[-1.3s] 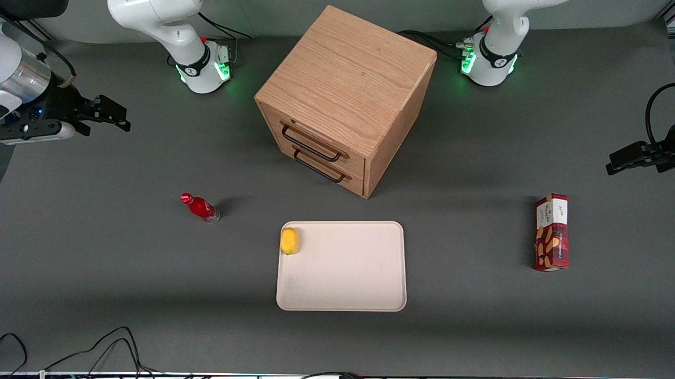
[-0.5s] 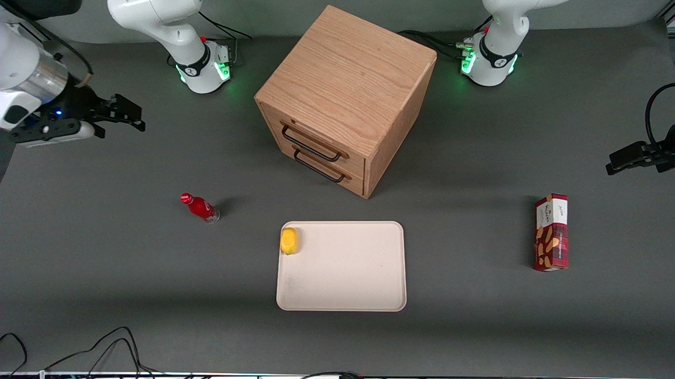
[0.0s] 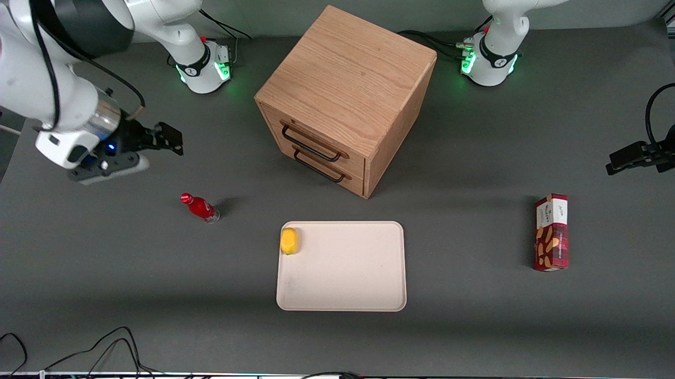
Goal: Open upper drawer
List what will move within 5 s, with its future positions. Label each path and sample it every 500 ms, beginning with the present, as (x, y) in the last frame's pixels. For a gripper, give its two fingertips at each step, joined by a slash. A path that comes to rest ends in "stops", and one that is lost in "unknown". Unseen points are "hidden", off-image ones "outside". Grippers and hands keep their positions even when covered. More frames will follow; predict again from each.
wooden upper drawer with black handle: (334, 106) (334, 106) (334, 106) (334, 106) (334, 106) (334, 106) (334, 107) (331, 111) (328, 116) (324, 123) (319, 130)
gripper: (144, 162)/(181, 152) (191, 172)/(223, 152) (248, 177)/(271, 148) (282, 176)/(301, 147) (298, 173)/(315, 143) (298, 177)/(313, 147) (297, 177)/(312, 148) (297, 178)/(312, 149) (288, 189)/(303, 160) (283, 201)/(298, 171) (280, 206)/(294, 176)

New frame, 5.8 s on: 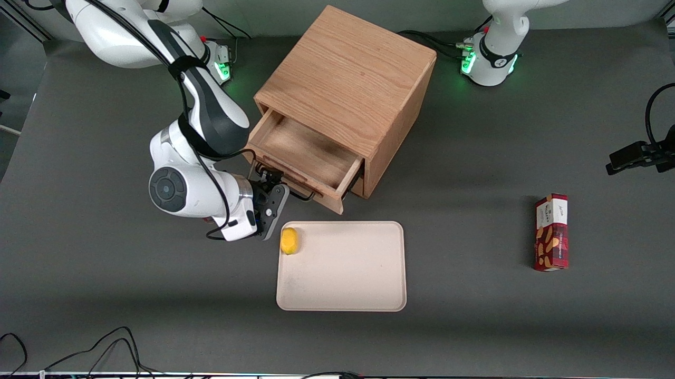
wooden upper drawer with black handle: (313, 139) (309, 146) (303, 154) (299, 161) (298, 163) (295, 166) (293, 169) (290, 173) stops
gripper: (270, 216)/(284, 185) (270, 224)/(284, 193) (261, 235)/(276, 205) (256, 241)/(271, 212) (250, 242)/(265, 212) (246, 243)/(261, 212) (240, 247)/(256, 216) (232, 254)/(248, 224) (223, 251)/(240, 219) (176, 214)/(197, 177) (118, 152)/(146, 120)

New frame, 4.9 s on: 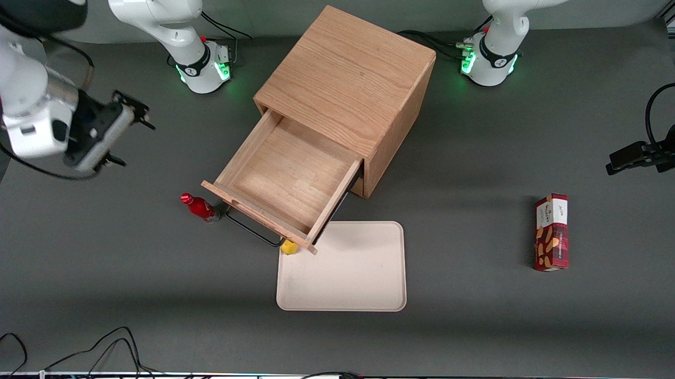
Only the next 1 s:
gripper: (126, 163)/(152, 130) (86, 114)/(123, 96) (67, 121)/(106, 114)

